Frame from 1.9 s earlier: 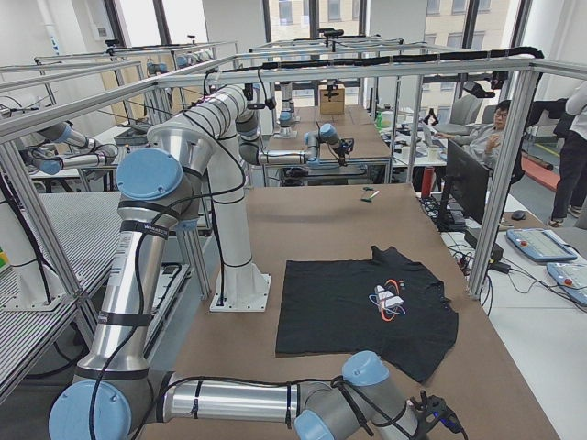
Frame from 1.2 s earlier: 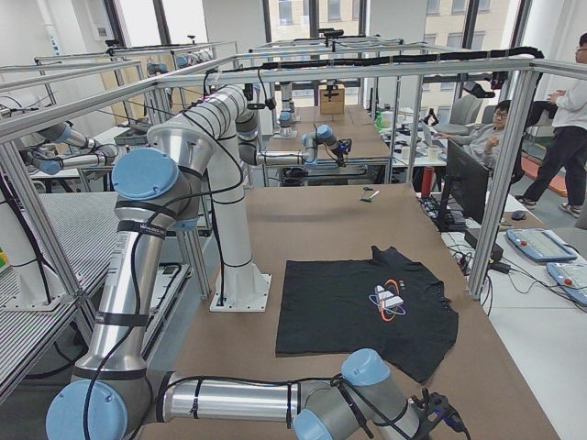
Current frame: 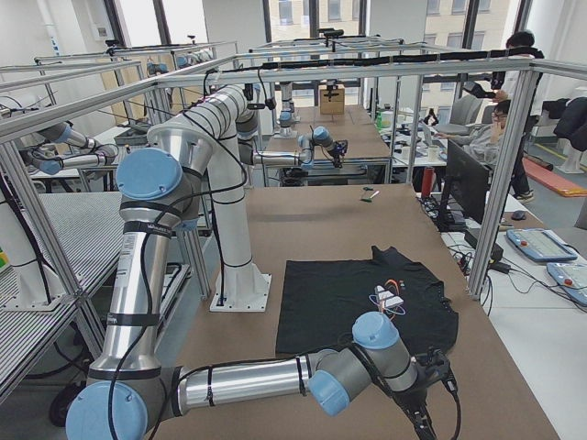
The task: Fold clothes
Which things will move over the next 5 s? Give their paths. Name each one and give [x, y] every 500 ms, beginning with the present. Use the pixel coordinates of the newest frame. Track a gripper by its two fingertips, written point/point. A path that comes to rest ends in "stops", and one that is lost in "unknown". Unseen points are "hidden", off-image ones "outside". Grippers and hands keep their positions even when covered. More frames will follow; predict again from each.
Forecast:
right gripper: [426, 438]/[436, 437] [404, 390]/[412, 387] [414, 384]/[422, 381] [424, 378]/[431, 375] [426, 380]/[433, 377] [423, 384]/[428, 382] [422, 380]/[425, 379] [416, 356]/[419, 355] [410, 331]/[413, 330] [406, 318]/[409, 317] [404, 317]/[407, 316]

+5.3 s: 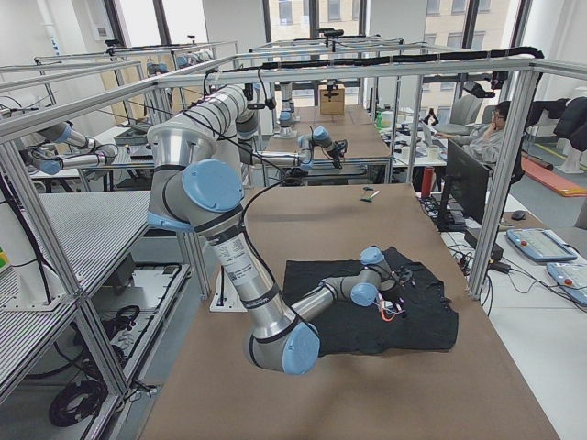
left gripper: [336, 169]/[341, 168] [342, 174]/[347, 173] [348, 182]/[353, 179] [361, 205]/[365, 202] [373, 227]/[376, 225] [384, 245]/[386, 243] [388, 247]/[390, 246] [390, 246]/[392, 244] [392, 244]/[394, 243] [394, 250]/[397, 249] [397, 257]/[399, 256]

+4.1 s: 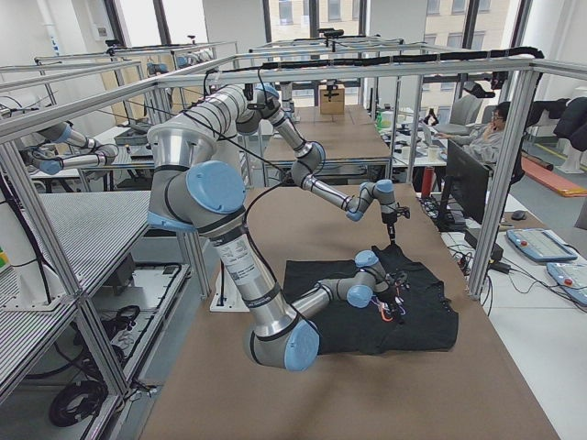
left gripper: [393, 244]/[394, 243] [395, 252]/[397, 251] [398, 259]/[400, 258] [399, 266]/[402, 265] [396, 270]/[400, 269] [391, 273]/[396, 270] [366, 270]/[371, 267] [340, 267]/[346, 264] [325, 267]/[330, 265] [318, 269]/[324, 266] [317, 269]/[323, 267]
right gripper: [398, 324]/[404, 320] [398, 324]/[403, 321] [397, 325]/[403, 321] [397, 325]/[402, 322] [395, 325]/[401, 322] [392, 324]/[398, 320] [356, 331]/[363, 328] [321, 338]/[328, 336] [293, 350]/[302, 348] [279, 356]/[287, 355] [276, 355]/[281, 354]

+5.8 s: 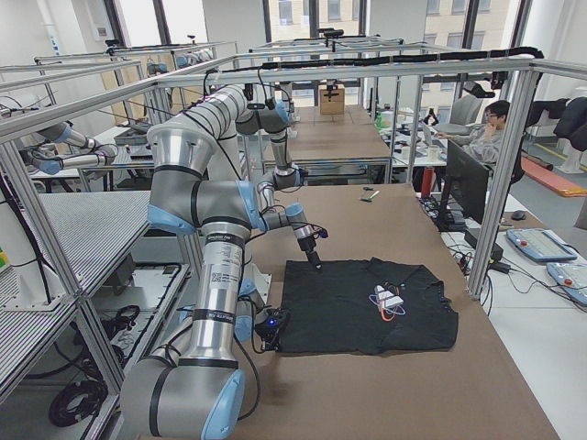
black printed T-shirt: [365, 307] [365, 307] [365, 306] [365, 306] [365, 306] [365, 306] [365, 304] [366, 303] [378, 306] [390, 305] [402, 304]
left gripper: [316, 269]/[321, 267] [297, 267]/[301, 264] [281, 264]/[284, 261] [283, 263]/[285, 262] [285, 262]/[287, 261] [287, 257]/[289, 256] [291, 251]/[292, 250] [303, 242]/[305, 241] [336, 238]/[338, 237] [354, 232]/[356, 231] [371, 226]/[374, 225]
right gripper: [276, 352]/[279, 351] [276, 348]/[278, 347] [275, 345]/[278, 344] [275, 345]/[278, 344] [275, 344]/[278, 343] [275, 341]/[277, 340] [275, 333]/[278, 332] [284, 316]/[287, 316] [336, 309]/[339, 308] [381, 314]/[383, 313] [425, 318]/[428, 317]

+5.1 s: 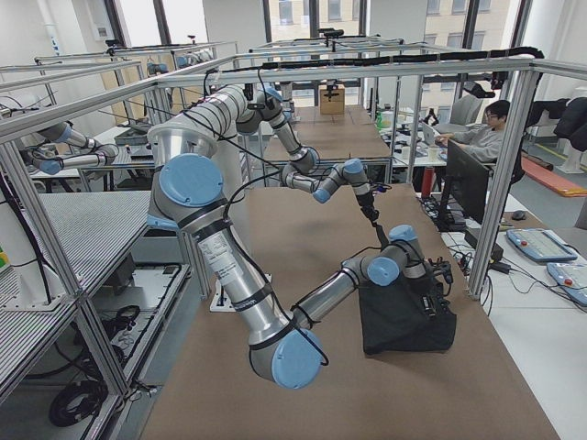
black printed T-shirt: [404, 303] [405, 307] [406, 307] [406, 308] [406, 308] [406, 308] [406, 308] [403, 308] [399, 308] [388, 309] [372, 312]
left gripper: [374, 225]/[377, 225] [396, 238]/[399, 236] [402, 242]/[406, 240] [405, 245]/[410, 242] [408, 247]/[414, 243] [406, 247]/[414, 246] [401, 247]/[411, 249] [399, 247]/[410, 251] [399, 248]/[409, 252] [394, 249]/[404, 253] [383, 251]/[393, 254]
right gripper: [432, 319]/[435, 318] [438, 332]/[441, 331] [437, 330]/[442, 329] [435, 325]/[442, 323] [433, 319]/[441, 318] [411, 330]/[418, 329] [382, 347]/[388, 345] [366, 348]/[370, 346] [356, 340]/[359, 339] [342, 333]/[345, 332] [324, 327]/[328, 325]

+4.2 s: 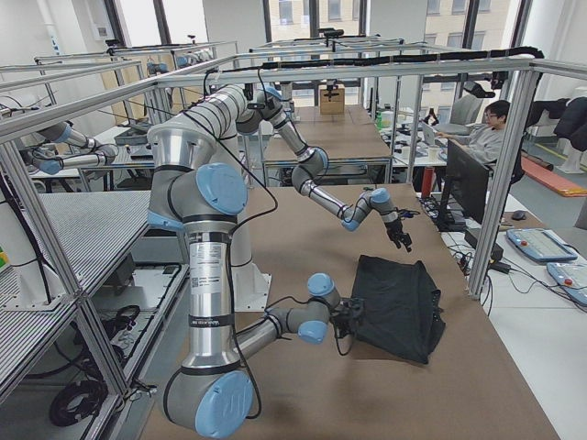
black printed T-shirt: [396, 308] [380, 311] [364, 314] [348, 317] [347, 317] [347, 317] [347, 317] [347, 317] [348, 316] [350, 314] [361, 309]
left gripper: [399, 248]/[409, 252] [389, 250]/[398, 253] [378, 251]/[388, 254] [368, 253]/[377, 256] [346, 263]/[353, 263] [353, 263]/[359, 263] [360, 263]/[364, 263] [353, 262]/[357, 262] [354, 261]/[357, 260] [360, 258]/[363, 257] [385, 258]/[387, 257]
right gripper: [351, 336]/[354, 335] [333, 330]/[337, 329] [315, 323]/[319, 322] [298, 317]/[302, 315] [297, 319]/[302, 317] stops

